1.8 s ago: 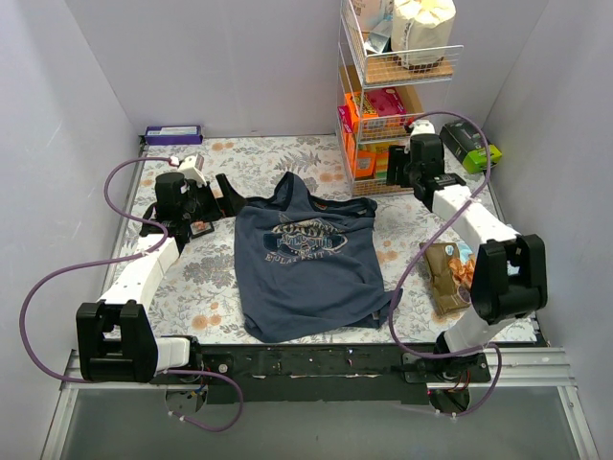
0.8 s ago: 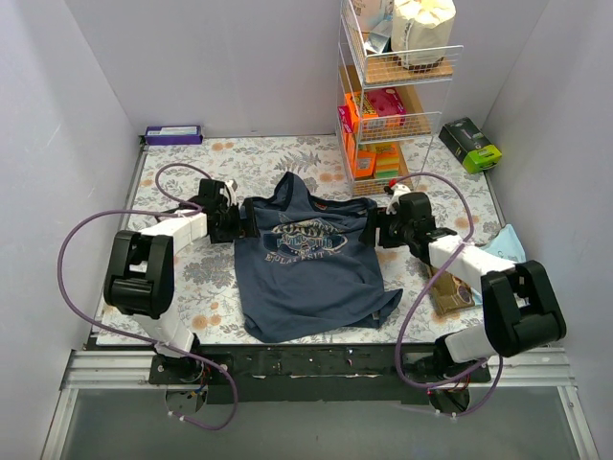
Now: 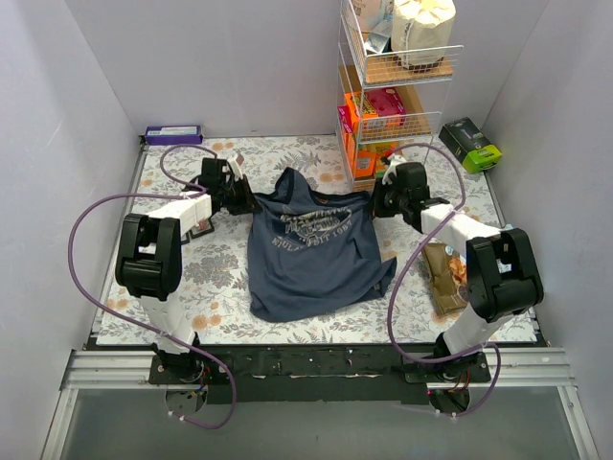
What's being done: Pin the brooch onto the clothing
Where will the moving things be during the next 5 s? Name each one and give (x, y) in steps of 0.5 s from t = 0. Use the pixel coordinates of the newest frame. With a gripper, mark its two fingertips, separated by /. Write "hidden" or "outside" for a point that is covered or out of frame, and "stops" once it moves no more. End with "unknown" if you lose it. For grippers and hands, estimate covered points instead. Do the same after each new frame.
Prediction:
navy printed tank top: (315, 248) (317, 237) (318, 230) (319, 229) (318, 228) (311, 233) (311, 233) (312, 231) (315, 223) (313, 222) (306, 235)
robot's left gripper: (262, 209)/(262, 209) (243, 212)/(267, 204) (252, 263)/(278, 255) (273, 267)/(284, 264) (263, 230)/(264, 230) (237, 252)/(256, 238) (233, 263)/(255, 254) (254, 256)/(256, 255) (234, 213)/(234, 213) (229, 225)/(229, 225) (234, 247)/(234, 247)
robot's right gripper: (366, 206)/(366, 206) (377, 208)/(403, 207) (386, 242)/(414, 243) (392, 246)/(397, 246) (377, 257)/(377, 257) (352, 284)/(377, 277) (355, 270)/(379, 266) (367, 270)/(374, 269) (408, 236)/(408, 236) (424, 235)/(426, 235) (381, 272)/(406, 274)

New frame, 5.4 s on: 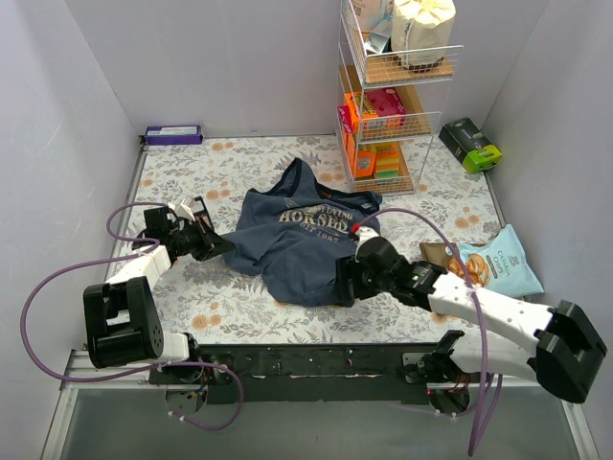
navy printed tank top: (306, 235) (306, 233) (304, 212) (302, 190) (285, 163) (279, 157) (289, 199) (295, 233) stops
robot's left gripper: (234, 246)/(234, 246) (235, 247)/(235, 247) (208, 149)/(208, 149) (178, 81)/(178, 81) (194, 93)/(194, 93) (182, 54)/(182, 54) (231, 246)/(239, 231) (220, 231)/(237, 216) (306, 229)/(330, 225) (287, 246)/(312, 243) (233, 231)/(256, 218)
robot's right gripper: (333, 292)/(355, 286) (332, 293)/(336, 291) (348, 198)/(348, 198) (423, 147)/(423, 147) (347, 123)/(347, 123) (353, 63)/(353, 63) (369, 246)/(387, 247) (371, 257)/(395, 257) (361, 266)/(378, 265) (340, 266)/(361, 259) (264, 298)/(280, 278)

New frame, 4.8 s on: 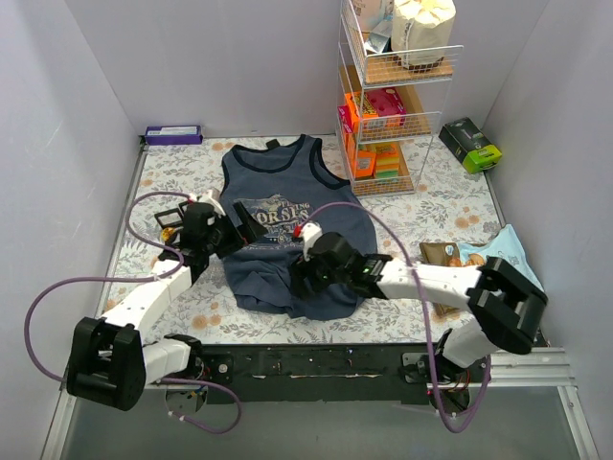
navy printed tank top: (295, 233) (292, 241) (290, 250) (287, 257) (287, 260) (287, 261) (292, 262) stops
robot's left gripper: (244, 242)/(268, 231) (244, 227)/(265, 215) (243, 232)/(263, 220) (240, 237)/(262, 226) (237, 216)/(260, 212) (224, 214)/(251, 210) (199, 211)/(230, 207) (194, 215)/(218, 212) (191, 221)/(208, 219) (191, 223)/(205, 220) (201, 221)/(205, 220)
robot's right gripper: (290, 288)/(308, 272) (243, 306)/(256, 285) (247, 319)/(247, 319) (238, 363)/(243, 343) (281, 276)/(301, 255) (335, 276)/(358, 265) (352, 284)/(378, 278) (353, 275)/(380, 268) (350, 271)/(376, 263) stops

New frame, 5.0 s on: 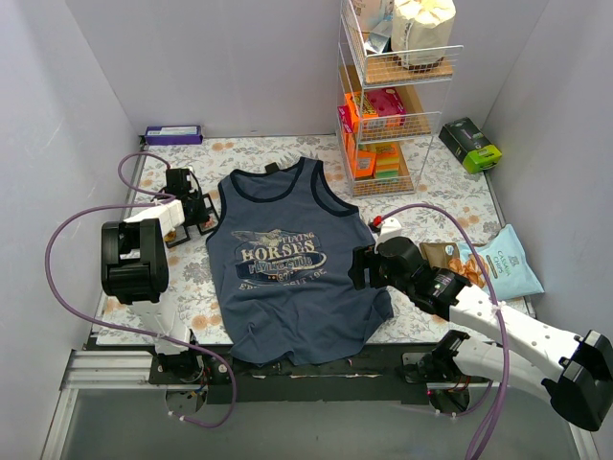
pink and gold brooch: (207, 222) (211, 220) (216, 218) (217, 216) (217, 216) (217, 216) (217, 216) (217, 216) hidden hidden hidden
black hinged display case for the pink brooch: (202, 215) (205, 213) (210, 211) stops
robot's left gripper: (201, 221)/(205, 220) (206, 217)/(208, 216) (213, 214)/(213, 214) (217, 217)/(217, 217) (216, 211)/(216, 211) (213, 212)/(218, 209) (212, 216)/(219, 212) (217, 217)/(223, 212) (221, 217)/(226, 213) stops
robot's right gripper: (350, 271)/(375, 264) (348, 272)/(373, 265) (347, 274)/(371, 267) (346, 274)/(370, 268) (345, 275)/(369, 269) (342, 278)/(365, 272) (341, 280)/(363, 274) (339, 280)/(362, 274) (338, 281)/(361, 275) stops

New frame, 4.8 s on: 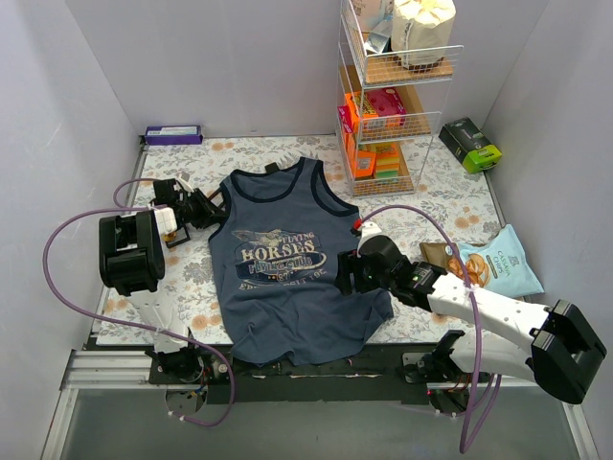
pink and gold brooch: hidden hidden hidden (208, 213) (209, 212) (207, 207) (223, 208) hidden hidden (269, 236) hidden
black hinged display case for the pink brooch: (216, 207) (208, 208) stops
robot's left gripper: (226, 216)/(228, 214) (221, 212)/(221, 212) (212, 216)/(212, 216) (208, 219)/(210, 217) (211, 216)/(211, 216) (205, 207)/(205, 207) (215, 207)/(215, 207) (266, 234)/(266, 234) (270, 241)/(270, 241) (271, 244)/(271, 244) (264, 251)/(273, 240)
robot's right gripper: (335, 282)/(357, 275) (335, 283)/(357, 276) (335, 283)/(357, 276) (335, 284)/(357, 276) (334, 284)/(356, 277) (335, 281)/(357, 273) (299, 268)/(319, 253) (273, 265)/(293, 245) (266, 259)/(284, 238) (270, 247)/(279, 237) (278, 240)/(278, 240)

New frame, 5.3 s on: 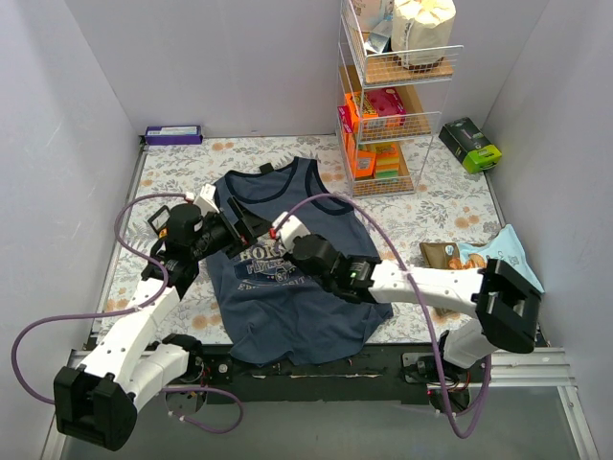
pink and gold brooch: hidden hidden (306, 251) (308, 254) (307, 256) (306, 260) (307, 265) (309, 269) (308, 271) (306, 274) (306, 276)
robot's left gripper: (258, 239)/(275, 225) (275, 232)/(288, 239) (302, 251)/(305, 260) (304, 255)/(304, 255) (303, 259)/(303, 259) (303, 264)/(303, 264) (303, 265)/(303, 265) (303, 267)/(303, 267) (303, 268)/(303, 268) (302, 270)/(302, 270) (301, 276)/(301, 276)
robot's right gripper: (298, 245)/(298, 245) (316, 242)/(316, 242) (311, 252)/(311, 252) (310, 255)/(310, 255) (308, 258)/(308, 258) (308, 264)/(309, 264) (313, 263)/(318, 256) (313, 259)/(320, 251) (307, 262)/(317, 254) (307, 265)/(319, 256) (308, 273)/(316, 261)

